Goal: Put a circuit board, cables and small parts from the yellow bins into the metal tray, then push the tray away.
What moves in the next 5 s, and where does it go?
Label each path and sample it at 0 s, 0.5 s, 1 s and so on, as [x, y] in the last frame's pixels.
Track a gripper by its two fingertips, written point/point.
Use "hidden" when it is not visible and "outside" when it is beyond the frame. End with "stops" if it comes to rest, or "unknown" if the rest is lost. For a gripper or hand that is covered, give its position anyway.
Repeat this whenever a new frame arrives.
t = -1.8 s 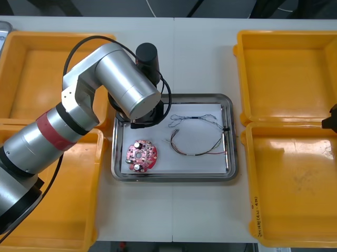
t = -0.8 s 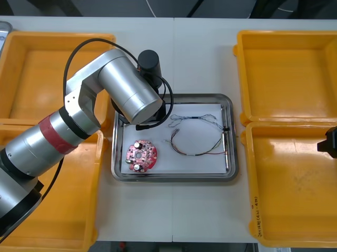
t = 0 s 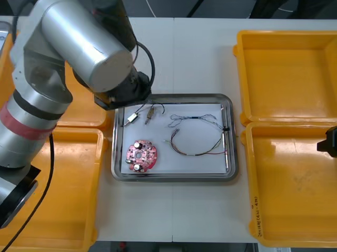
robot's left gripper: [142, 102]/[123, 106] [119, 80]/[100, 82] [89, 80]/[70, 84] [61, 88]/[41, 90] [44, 109]/[24, 112] [34, 131]/[14, 134] [23, 138]/[2, 142] [20, 137]/outside stops
robot's right gripper: [318, 148]/outside [318, 148]/outside [314, 147]/[334, 150] [300, 147]/[320, 147] [259, 139]/[276, 133] [222, 146]/[236, 134] [204, 161]/[214, 144] [185, 177]/[190, 158] [181, 193]/[182, 174] [175, 193]/[177, 174] [175, 190]/[177, 172]

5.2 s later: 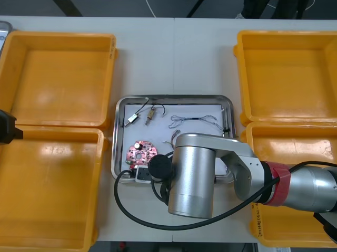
metal tray: [174, 139] [176, 135] [172, 129] [176, 111] [179, 95] [178, 86] [175, 79] [174, 73] [176, 66] [177, 60] [180, 54]
small brass part with wire: [151, 114] [156, 109] [148, 106] [154, 90] [156, 75] [155, 67] [154, 60] [151, 56] [152, 49] [154, 43] [157, 37]
robot's right gripper: [175, 184]/[176, 177] [175, 179]/[175, 174] [174, 172]/[174, 167] [179, 152]/[179, 147] [179, 133]/[179, 129] [180, 121]/[180, 117] [177, 112]/[177, 108] [176, 106]/[176, 102] [178, 96]/[178, 92] [181, 89]/[181, 85] [183, 84]/[183, 80]

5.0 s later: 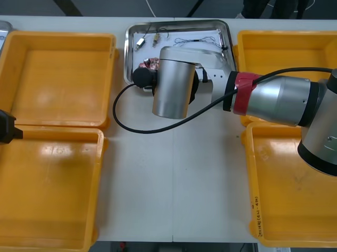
robot's right gripper: [183, 84]/[183, 80] [181, 84]/[181, 74] [184, 89]/[184, 72] [184, 95]/[189, 78] [178, 100]/[192, 86] [203, 100]/[221, 92] [254, 89]/[274, 88] [312, 110]/[334, 111] [329, 138]/outside [319, 145]/outside [324, 140]/outside

